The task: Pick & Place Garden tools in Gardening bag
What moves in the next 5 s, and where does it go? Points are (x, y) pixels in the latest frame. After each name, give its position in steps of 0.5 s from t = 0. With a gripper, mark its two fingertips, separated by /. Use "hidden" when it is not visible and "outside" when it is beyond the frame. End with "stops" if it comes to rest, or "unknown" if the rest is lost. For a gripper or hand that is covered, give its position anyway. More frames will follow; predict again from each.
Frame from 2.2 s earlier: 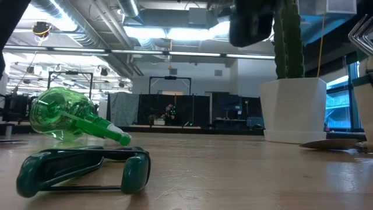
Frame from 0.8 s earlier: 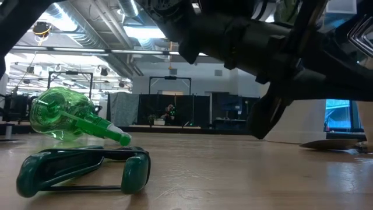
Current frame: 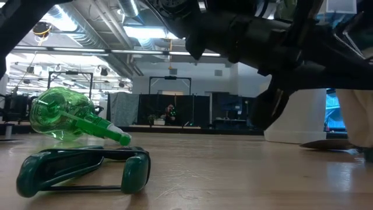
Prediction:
three-pronged metal hand rake: (361, 58) (354, 61) (347, 64) stops
robot's left gripper: outside (372, 70)/(372, 70) (337, 83)/(337, 83) (241, 69)/(241, 69) (212, 84)/(212, 84) (234, 71)/(234, 71) (235, 70)/(235, 70) (238, 67)/(238, 66) stops
robot's right gripper: outside outside outside outside outside outside/(372, 38) outside/(370, 69) outside outside outside outside

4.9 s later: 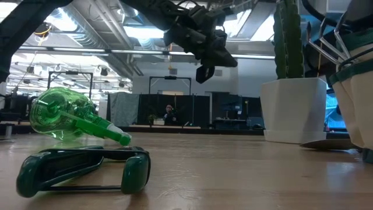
garden trowel with wooden handle: (351, 145) (351, 144) (347, 135) (343, 108) (331, 23) hidden hidden hidden hidden hidden (363, 1)
three-pronged metal hand rake: (346, 64) (348, 64) (338, 64) stops
robot's left gripper: (236, 65)/(236, 65) (235, 66)/(236, 65) (235, 66)/(235, 66) (236, 63)/(236, 63) (229, 43)/(229, 43) outside outside outside outside (259, 14)/outside (265, 7)/outside
robot's right gripper: outside outside outside (363, 109)/(362, 110) (344, 16)/(342, 23) outside outside outside outside outside outside

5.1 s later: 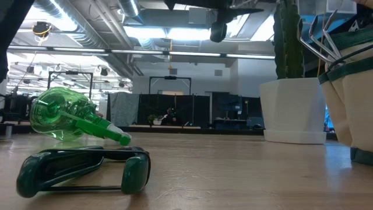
robot's left gripper: (264, 9)/outside outside outside outside outside outside outside outside outside outside outside

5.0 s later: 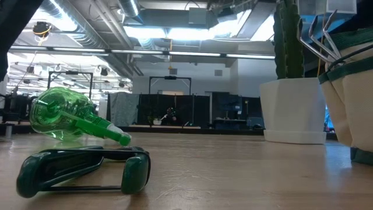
beige canvas gardening bag with green trim: (354, 94) (354, 94) (354, 94) (354, 94) (353, 94) (348, 92) (342, 88) (336, 88) stops
garden trowel with wooden handle: hidden hidden (273, 1) (260, 6) (252, 8) (252, 8) (244, 14) (216, 20) (201, 5) (249, 1) (264, 1)
three-pronged metal hand rake: (338, 64) (338, 64) (338, 64) (338, 64) (336, 63) (331, 56) (339, 37) hidden hidden hidden hidden
robot's left gripper: outside outside outside outside outside outside outside (199, 3)/(199, 3) outside outside outside
robot's right gripper: outside outside outside outside outside outside (363, 89)/(363, 89) (302, 66)/(302, 66) (282, 51)/(282, 51) outside outside

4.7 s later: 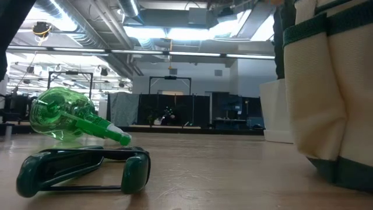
garden trowel with wooden handle: (274, 1) (258, 1) (287, 1) (262, 1) (272, 1) (263, 2) (262, 2) (274, 2) (277, 1) (268, 2) (260, 2)
robot's right gripper: outside outside outside outside outside outside outside outside outside outside outside/(348, 10)

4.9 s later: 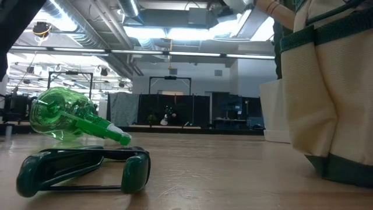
beige canvas gardening bag with green trim: (335, 88) (335, 88) (335, 88) (335, 88) (339, 88) (353, 89) (352, 89) (351, 89) (350, 89) (349, 88) (341, 83)
garden trowel with wooden handle: (261, 2) (260, 3) (259, 3) (267, 1) (291, 1) (315, 1) (320, 1) (324, 1) (309, 1) (284, 1) (277, 1)
robot's right gripper: outside/(347, 2) outside/(337, 14) (358, 7)/(338, 27) (372, 12)/(372, 13) outside outside outside outside outside outside outside

